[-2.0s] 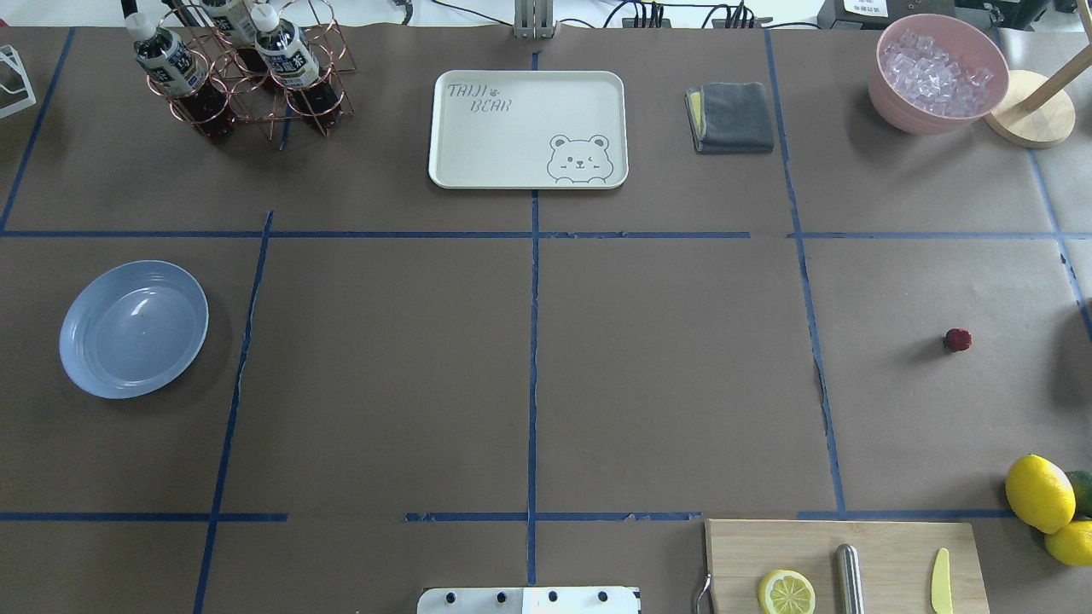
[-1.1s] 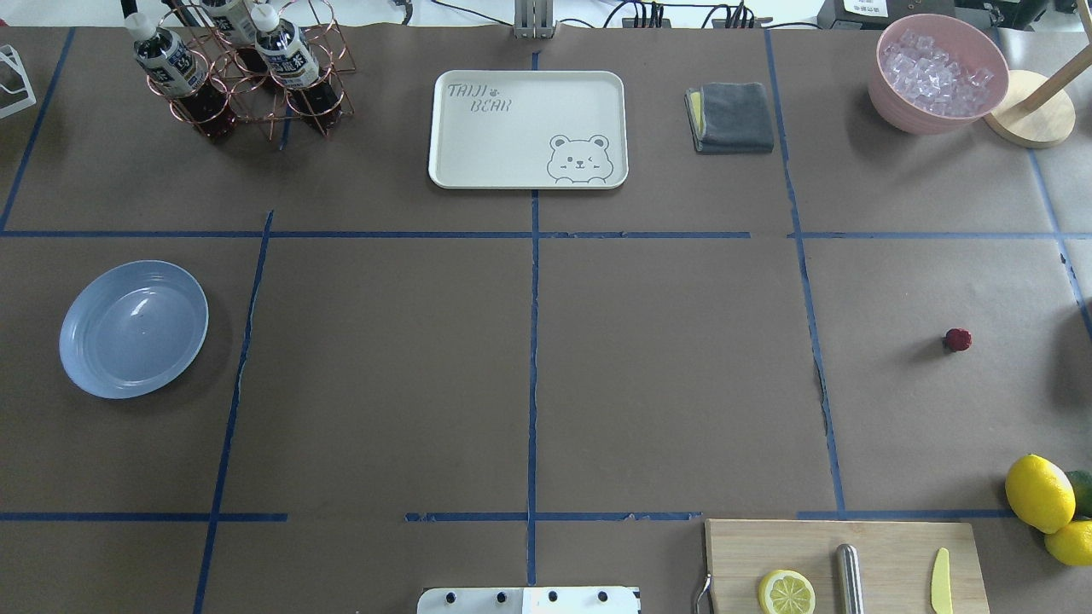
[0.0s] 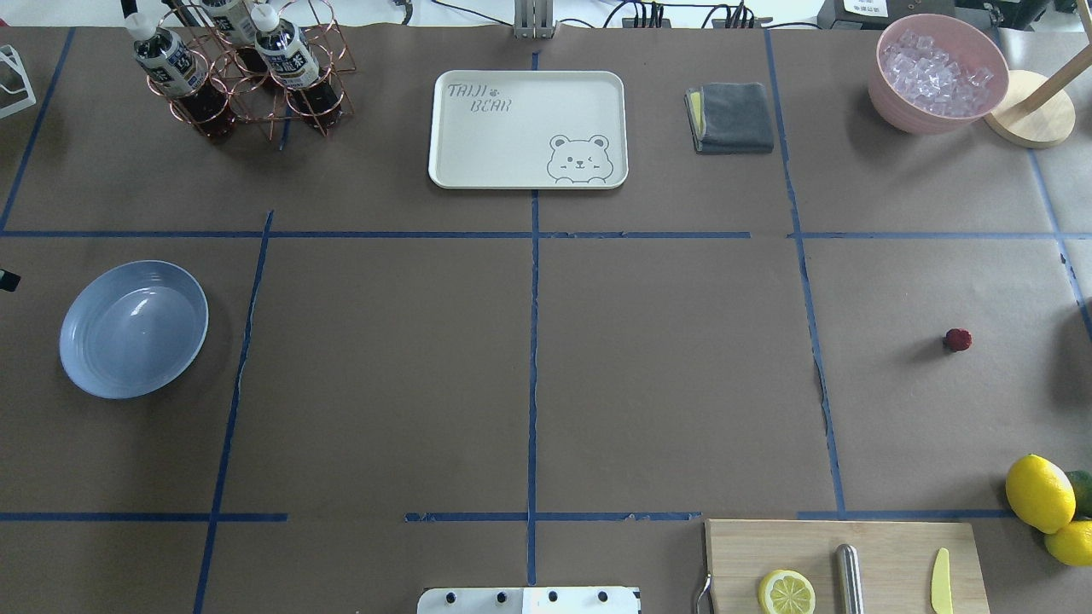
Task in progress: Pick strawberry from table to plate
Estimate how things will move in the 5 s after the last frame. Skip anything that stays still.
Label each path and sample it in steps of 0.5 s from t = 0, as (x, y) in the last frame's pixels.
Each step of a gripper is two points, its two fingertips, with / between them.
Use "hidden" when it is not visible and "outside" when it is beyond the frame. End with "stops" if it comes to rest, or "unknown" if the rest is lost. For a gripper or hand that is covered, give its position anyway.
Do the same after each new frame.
blue plate: (133, 329) (133, 329) (133, 329) (171, 316) (256, 287) (425, 301) (540, 334) (548, 351) (534, 355) stops
robot's left gripper: outside/(15, 284) (24, 309)/(72, 319) (46, 322)/(88, 332) (71, 330)/(81, 332) (155, 291)/(158, 291) (383, 315)/(386, 314) (469, 345)/(472, 345) (478, 362)/(481, 361) (464, 365)/(469, 364) (451, 365)/(489, 356) (454, 364)/(493, 354)
robot's right gripper: outside outside outside outside outside outside outside outside outside (998, 341)/(1050, 330) (955, 352)/(1014, 347)

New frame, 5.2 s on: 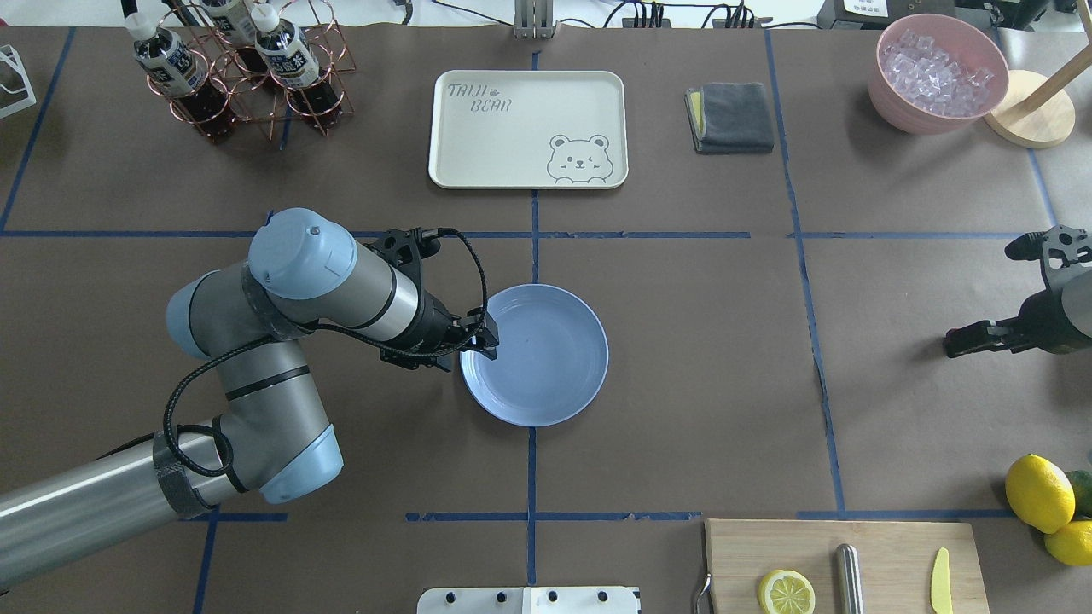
red strawberry: hidden hidden (957, 339) (957, 339) (947, 334) (804, 333) (625, 363) hidden hidden hidden hidden
robot's left gripper: (454, 364)/(493, 354) (451, 364)/(494, 353) (450, 363)/(493, 352) (450, 361)/(493, 350) (451, 359)/(494, 348) (424, 336)/(468, 324) (309, 260)/(352, 244) (252, 229)/(296, 211) stops
robot's right gripper: (949, 350)/(1009, 346) (933, 350)/(987, 347) (929, 343)/(979, 338) (937, 342)/(969, 339) (935, 335)/(957, 333) (802, 327)/(824, 331) (605, 364)/(626, 371) (538, 370)/(560, 377) (528, 361)/(549, 368) (531, 360)/(552, 366) (522, 358)/(558, 369)

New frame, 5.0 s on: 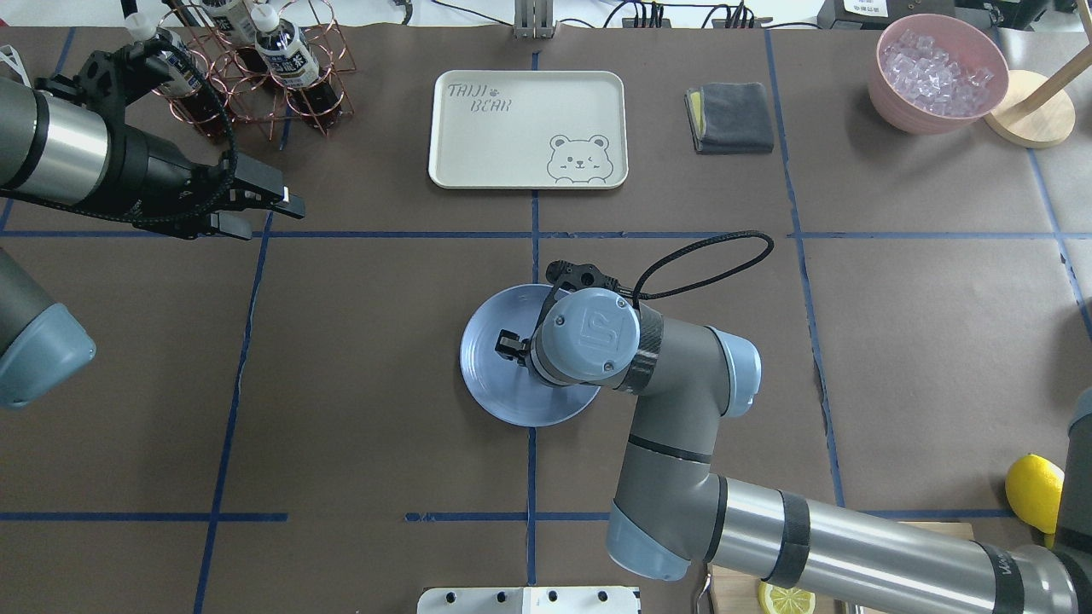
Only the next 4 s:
robot's left gripper: (253, 230)/(301, 211) (250, 233)/(299, 214) (183, 252)/(232, 247) outside/(51, 254) outside outside outside outside outside
robot's right gripper: (525, 359)/(557, 369) (511, 340)/(572, 361) (708, 289)/(773, 314) (988, 259)/(1055, 263) outside outside outside stops

